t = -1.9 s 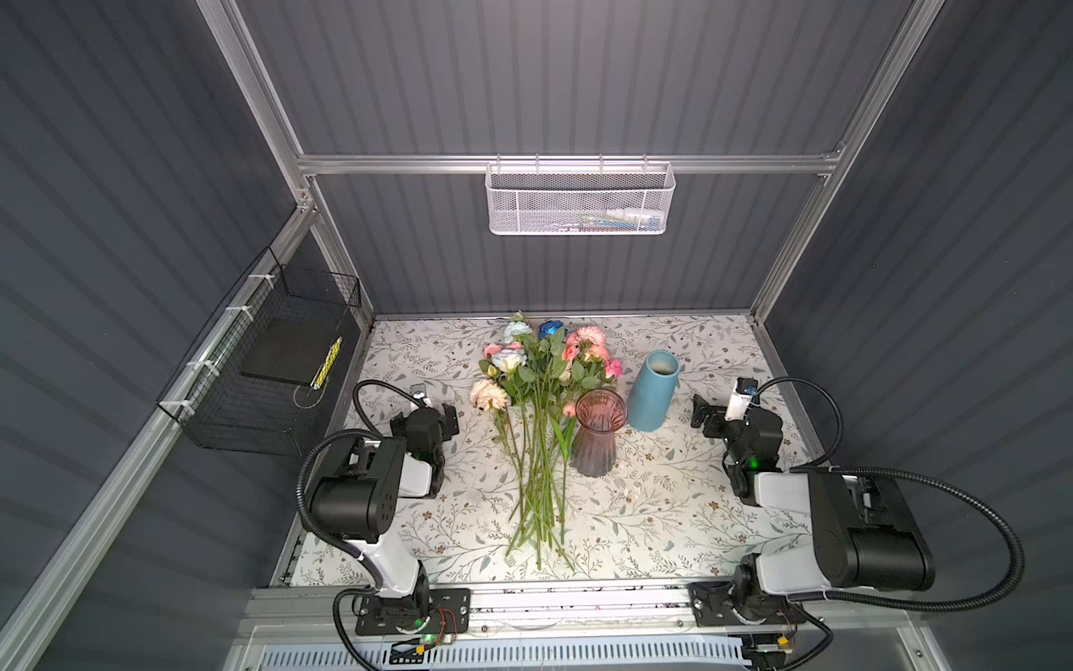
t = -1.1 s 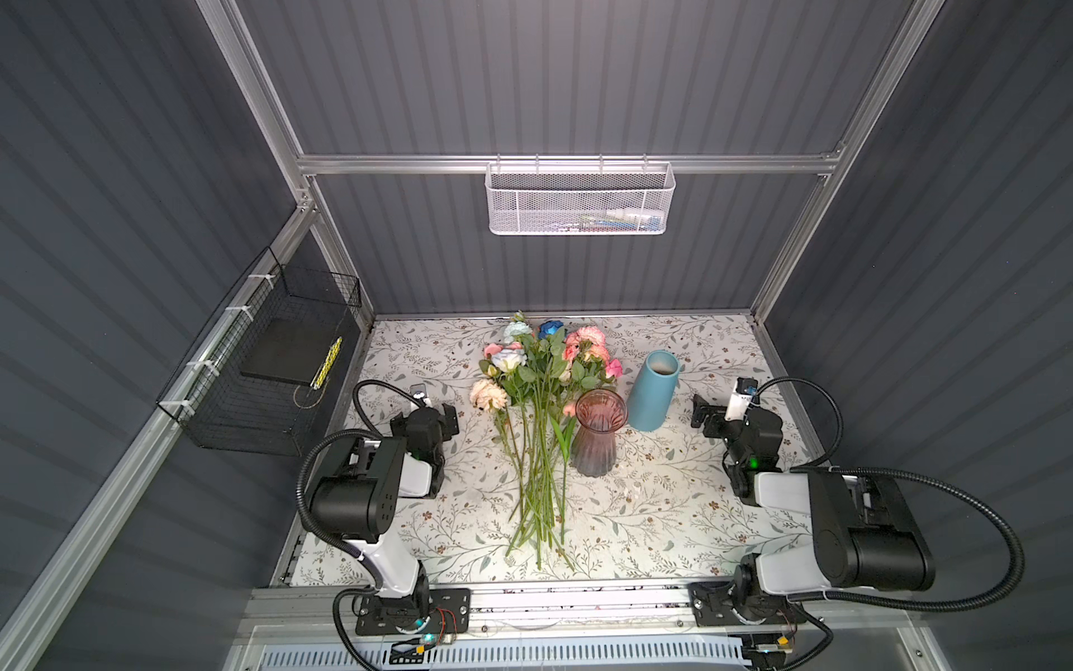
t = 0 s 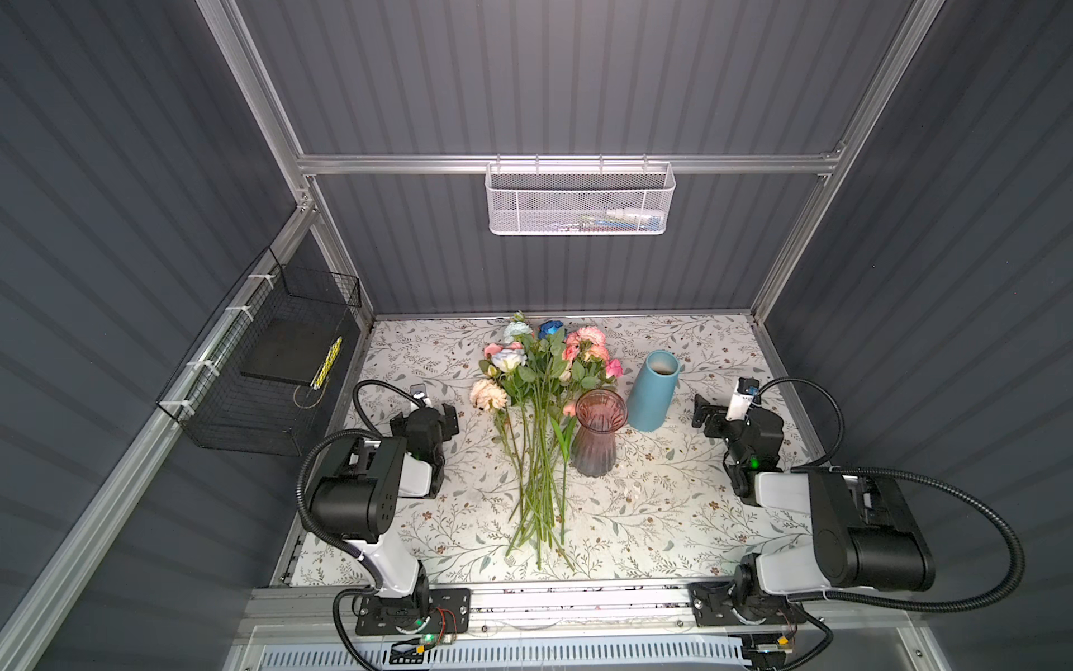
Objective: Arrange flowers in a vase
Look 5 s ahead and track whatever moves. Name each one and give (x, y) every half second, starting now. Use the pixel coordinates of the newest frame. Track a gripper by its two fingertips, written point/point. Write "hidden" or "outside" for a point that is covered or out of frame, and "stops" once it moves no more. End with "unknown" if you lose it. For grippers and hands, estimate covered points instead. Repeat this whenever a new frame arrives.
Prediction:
cream peony stem: (506, 440) (506, 440) (506, 440) (506, 440) (506, 440) (506, 440) (506, 440) (506, 440) (505, 438) (499, 394) (511, 308)
robot's left gripper: (404, 414)/(444, 406) (392, 387)/(433, 375) (391, 384)/(424, 354) (427, 379)/(457, 352) (498, 392)/(528, 377) (519, 427)/(543, 414) (524, 428)/(541, 421) (501, 425)/(517, 420) (501, 438)/(507, 437) (494, 407)/(496, 406) (510, 316)/(512, 315)
robot's right gripper: (692, 391)/(730, 392) (705, 379)/(745, 385) (748, 373)/(776, 400) (713, 372)/(737, 395) (668, 393)/(689, 405) (615, 413)/(632, 422) (611, 416)/(628, 426) (615, 417)/(632, 427) (618, 418)/(635, 427) (621, 415)/(640, 425) (628, 411)/(646, 419)

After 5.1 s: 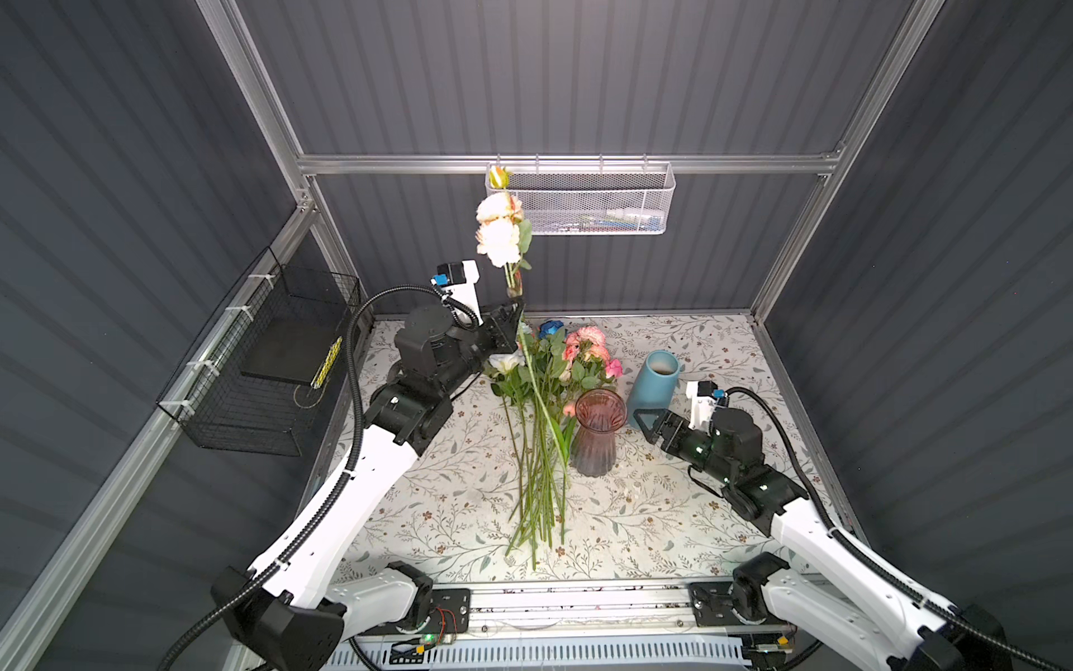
cream peony stem: (516, 289) (560, 193) (604, 275) (612, 317) (616, 327) (610, 326) stops
white rose: (521, 419) (521, 419) (521, 419) (521, 419) (521, 419) (521, 419) (519, 421) (518, 419) (516, 407) (513, 388) (513, 277)
robot's left gripper: (522, 300)/(524, 300) (568, 224)/(570, 224) (606, 284)/(608, 285) (595, 326)/(613, 337) (552, 341)/(584, 349) (491, 387)/(513, 383) (507, 424)/(520, 420) (515, 406)/(526, 402) (512, 411)/(522, 409) (509, 379)/(511, 379) (522, 285)/(523, 285)

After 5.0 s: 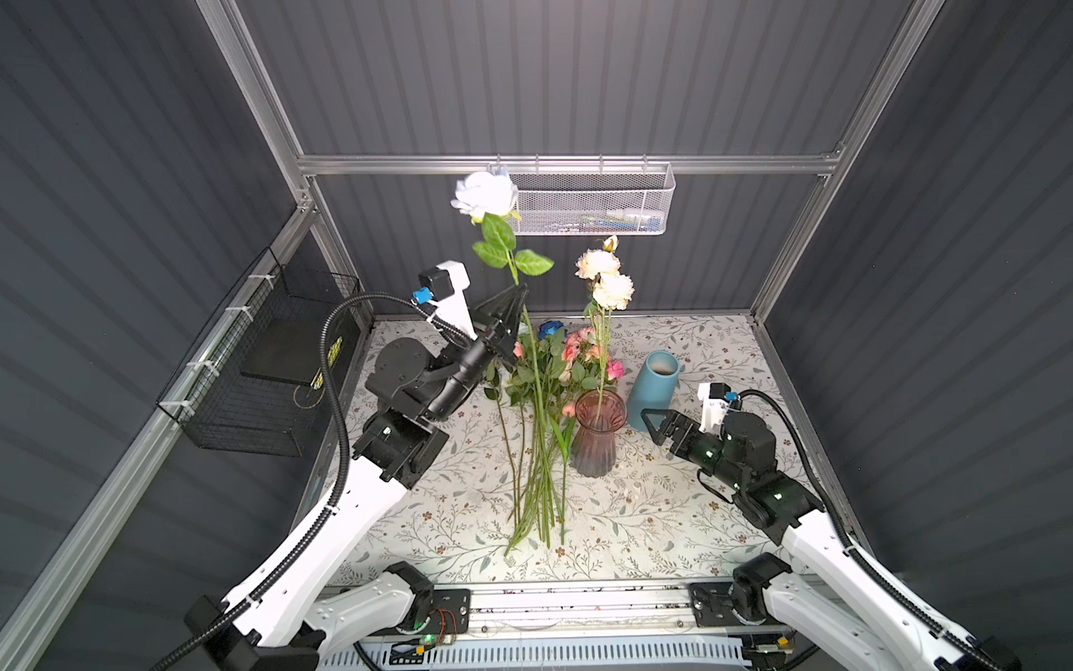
white rose: (513, 277) (543, 206) (558, 280) (573, 315) stops
pale pink rose: (501, 413) (501, 413) (501, 413) (501, 413) (501, 413) (501, 413) (501, 413) (497, 409) (494, 366) (522, 342) (558, 343)
robot's left gripper: (522, 285)/(523, 285) (558, 229)/(559, 230) (568, 287)/(569, 287) (579, 327)/(581, 327) (559, 354)/(579, 357) (516, 384)/(535, 382) (500, 422)/(512, 419) (497, 415)/(498, 414) (492, 364)/(493, 364) (513, 374)/(514, 375) (539, 395)/(540, 397)
robot's right gripper: (639, 407)/(661, 416) (638, 403)/(661, 412) (639, 403)/(661, 411) (637, 402)/(659, 411) (637, 401)/(659, 409) (636, 403)/(659, 412) (640, 405)/(662, 414) (643, 408)/(664, 417) (642, 406)/(660, 409) (572, 391)/(578, 370) (531, 372)/(534, 361)

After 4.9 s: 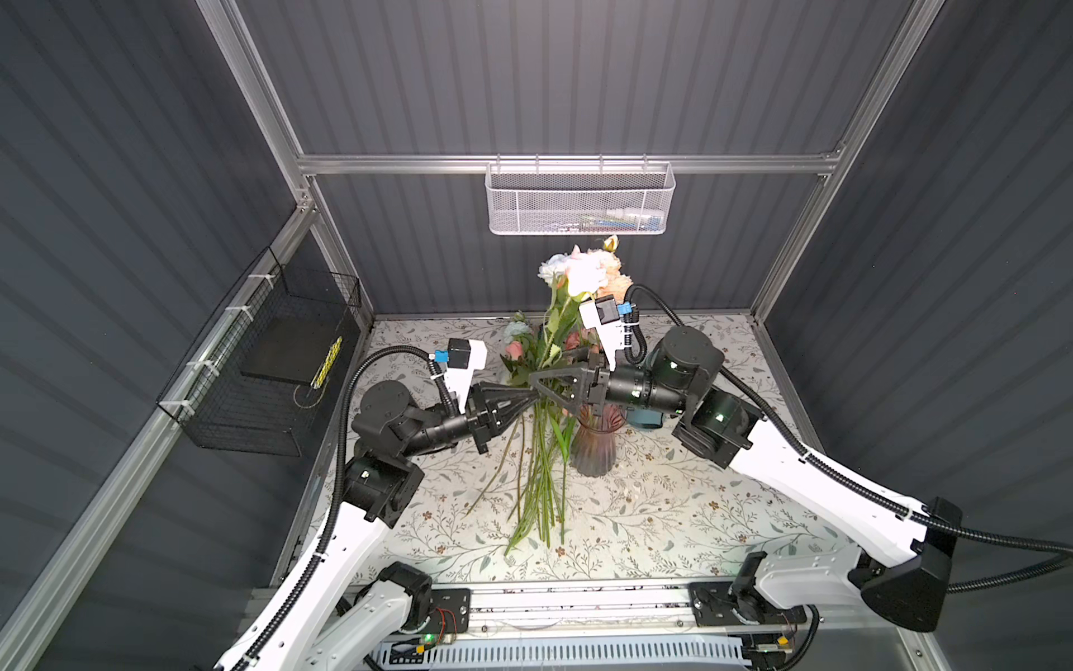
pale pink rose: (553, 344) (591, 333) (715, 292) (697, 289) (640, 321) (634, 333) stops
pale pink rose: (520, 411) (520, 411) (520, 411) (520, 411) (520, 411) (520, 411) (520, 411) (513, 410) (502, 381) (504, 343) (562, 363)
robot's left gripper: (537, 393)/(537, 394) (527, 372)/(546, 399) (477, 357)/(515, 366) (477, 363)/(515, 368) (489, 376)/(523, 377) (513, 417)/(534, 413) (517, 418)/(529, 416) (517, 417)/(519, 416) (491, 389)/(492, 388) (517, 368)/(518, 369) (560, 394)/(560, 396)
robot's right gripper: (531, 379)/(535, 360) (559, 363)/(559, 362) (673, 331)/(674, 330) (662, 299)/(663, 298) (600, 363)/(628, 353) (624, 380)/(655, 371) (633, 388)/(662, 380) (636, 388)/(665, 379) (642, 388)/(670, 379) (620, 400)/(636, 375) (569, 398)/(574, 370)

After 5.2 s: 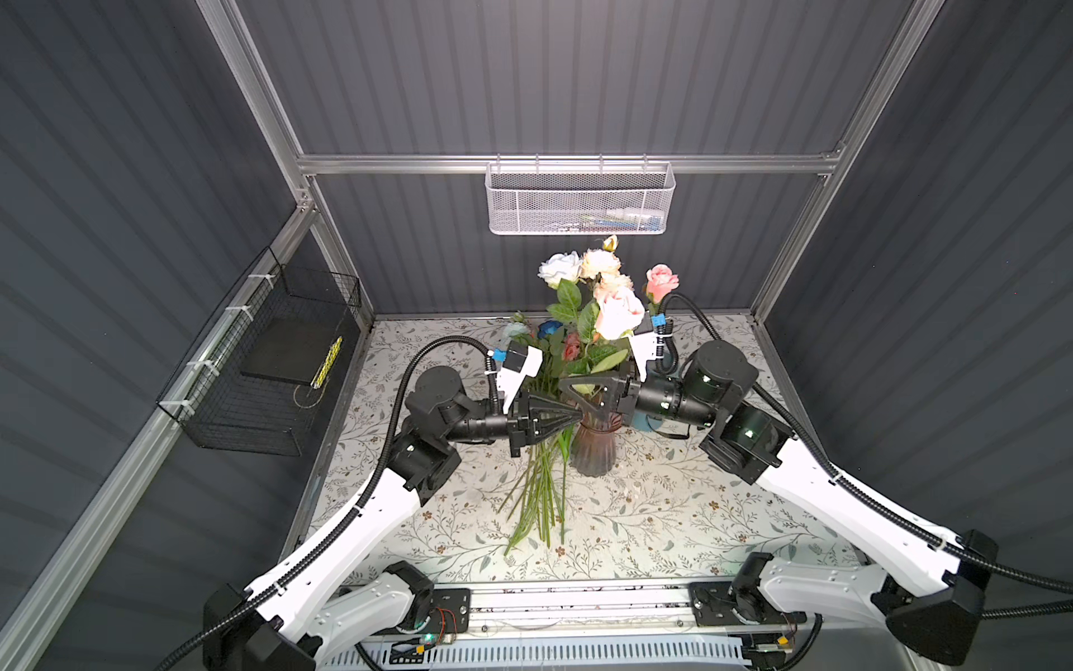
pale pink rose: (588, 372) (672, 341) (732, 309) (688, 289) (635, 321) (627, 332) stops
dark blue rose: (547, 394) (547, 394) (547, 394) (547, 394) (547, 394) (547, 394) (547, 394) (547, 394) (540, 396) (522, 392) (506, 378)
coral pink rose: (550, 413) (550, 413) (550, 413) (550, 413) (550, 413) (550, 413) (550, 413) (550, 413) (545, 412) (530, 405) (516, 391)
robot's left gripper: (580, 412)/(580, 414) (560, 384)/(580, 415) (499, 362)/(540, 380) (497, 365)/(538, 381) (505, 380)/(545, 392) (521, 398)/(552, 403) (531, 426)/(541, 426) (524, 385)/(537, 383) (532, 385)/(541, 384) (505, 388)/(506, 388) (500, 367)/(502, 366)
robot's right gripper: (560, 385)/(563, 367) (592, 369)/(592, 368) (692, 320)/(693, 319) (660, 288)/(662, 287) (594, 350)/(625, 336) (631, 365)/(660, 352) (650, 382)/(677, 371) stops

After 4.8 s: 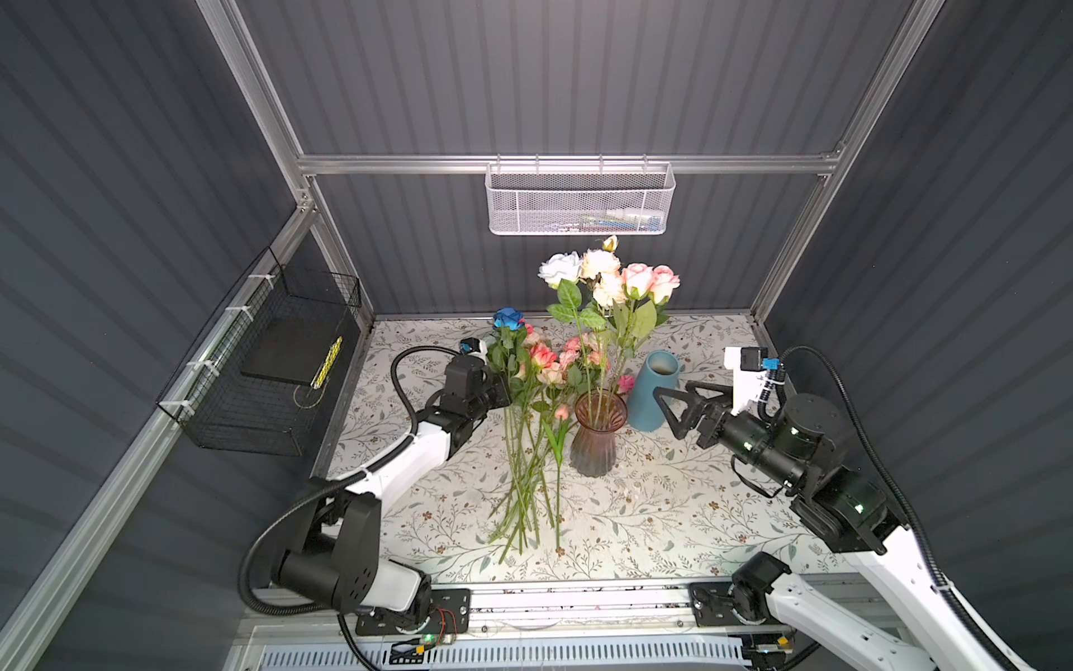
dark blue rose: (510, 382) (501, 371) (510, 391) (557, 423) stops
coral pink rose: (520, 396) (511, 383) (516, 399) (505, 384) (504, 344) (517, 312) (587, 297) (708, 294) (759, 300) (703, 321) (647, 342)
robot's left gripper: (503, 378)/(505, 378) (489, 345)/(490, 345) (500, 384)/(502, 384) (501, 376)/(503, 376) (494, 361)/(495, 361) (493, 338)/(495, 340) (534, 336)/(535, 337) (509, 322)/(536, 353) (479, 350)/(518, 366) (478, 373)/(518, 382) (483, 386)/(523, 387)
robot's right gripper: (652, 388)/(679, 378) (650, 388)/(677, 378) (648, 387)/(674, 378) (646, 386)/(672, 376) (640, 388)/(664, 378) (572, 402)/(579, 374) (512, 411)/(513, 398) (555, 391)/(556, 390) (650, 325)/(651, 325) (612, 355)/(612, 355) (588, 394)/(613, 381)

